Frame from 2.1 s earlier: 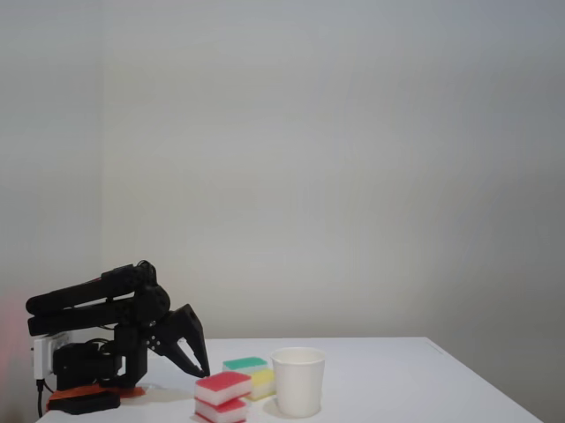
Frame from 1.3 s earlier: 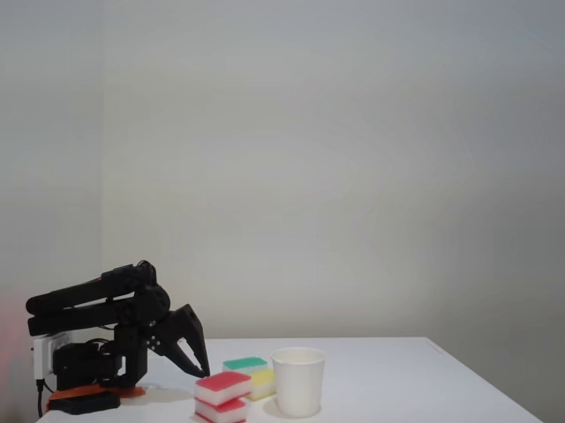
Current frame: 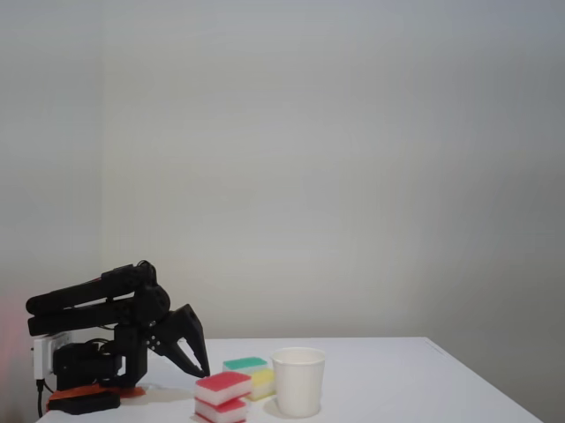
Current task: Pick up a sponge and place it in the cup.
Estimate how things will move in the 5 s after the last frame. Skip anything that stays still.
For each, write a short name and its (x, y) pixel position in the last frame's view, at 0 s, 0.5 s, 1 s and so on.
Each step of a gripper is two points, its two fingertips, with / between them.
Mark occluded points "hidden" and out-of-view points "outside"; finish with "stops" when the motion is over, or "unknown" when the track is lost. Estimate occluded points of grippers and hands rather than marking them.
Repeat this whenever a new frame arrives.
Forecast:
black robot gripper: (203, 376)/(208, 375) (203, 376)/(208, 375) (203, 376)/(208, 375) (203, 376)/(208, 375) (203, 376)/(208, 375) (208, 368)/(214, 366) (214, 357)/(221, 355) (220, 347)/(227, 345) (219, 349)/(233, 346) (204, 365)/(235, 358) (187, 376)/(238, 368)

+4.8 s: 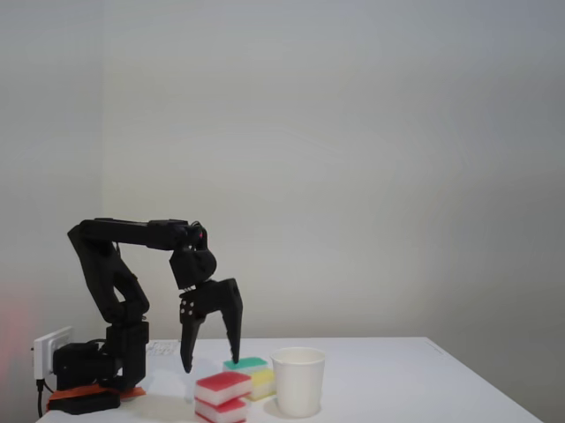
red and white sponge: (223, 388) (223, 388) (228, 387) (245, 384) (240, 364) (248, 312) (296, 301) (311, 330) (292, 350) (276, 366) (276, 366)
red and white sponge: (221, 410) (221, 410) (226, 410) (247, 409) (245, 407) stops
white paper cup: (298, 382) (298, 382) (298, 382) (298, 382) (298, 382) (298, 382) (298, 382) (296, 382) (285, 382) (275, 382) (275, 382)
black robot gripper: (188, 372)/(236, 363) (186, 382)/(242, 375) (197, 392)/(248, 387) (224, 394)/(250, 392) (221, 366)/(240, 363) (230, 314)/(247, 306) (280, 305)/(296, 295) (295, 335)/(314, 324) (272, 346)/(310, 334) (253, 351)/(300, 340) (245, 330)/(266, 325)

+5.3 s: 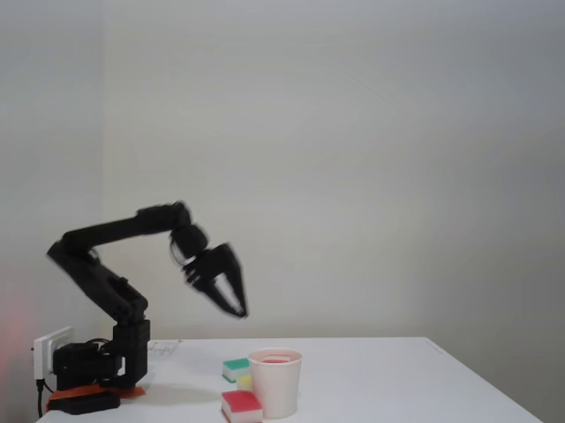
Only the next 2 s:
black robot gripper: (241, 317)/(246, 315) (223, 346)/(228, 345) (204, 376)/(209, 375) stops

